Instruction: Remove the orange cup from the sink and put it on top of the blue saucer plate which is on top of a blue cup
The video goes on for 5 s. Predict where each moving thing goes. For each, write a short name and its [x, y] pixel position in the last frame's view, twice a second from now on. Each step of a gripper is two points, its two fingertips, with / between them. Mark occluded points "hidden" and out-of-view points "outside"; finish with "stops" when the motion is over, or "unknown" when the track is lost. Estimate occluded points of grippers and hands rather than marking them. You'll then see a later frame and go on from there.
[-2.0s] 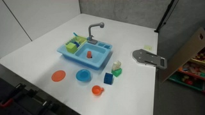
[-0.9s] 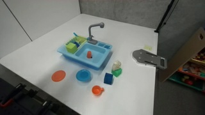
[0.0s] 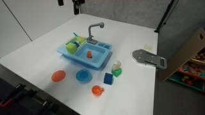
small orange cup without handle: [89, 55] [89, 55] [89, 55] [89, 55] [89, 55] [89, 55] [89, 55] [89, 55] [89, 52] [91, 48] [88, 55]
gripper: [76, 15]/[62, 7] [84, 30]/[72, 23] [90, 43]/[80, 36] [93, 50]/[85, 44] [94, 53]/[86, 47] [95, 54]/[87, 48] [93, 55]/[86, 49] [92, 56]/[87, 52] [92, 52]/[88, 50] [93, 47]/[90, 45] [92, 54]/[87, 52]

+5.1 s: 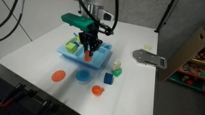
small orange cup without handle: [88, 56] [82, 66] [80, 68] [81, 69] [83, 73] stops
gripper: [91, 56]/[86, 53] [85, 67]/[81, 64] [83, 68]/[79, 66] [84, 69]/[79, 66] [86, 73]/[81, 71] [87, 73]/[83, 71] [86, 73]/[81, 71] [86, 73]/[81, 71] [87, 70]/[77, 64] [84, 61]/[72, 55] [82, 43]/[68, 38]

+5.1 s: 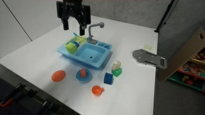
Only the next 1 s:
gripper: [81, 35]/[67, 30] outside outside

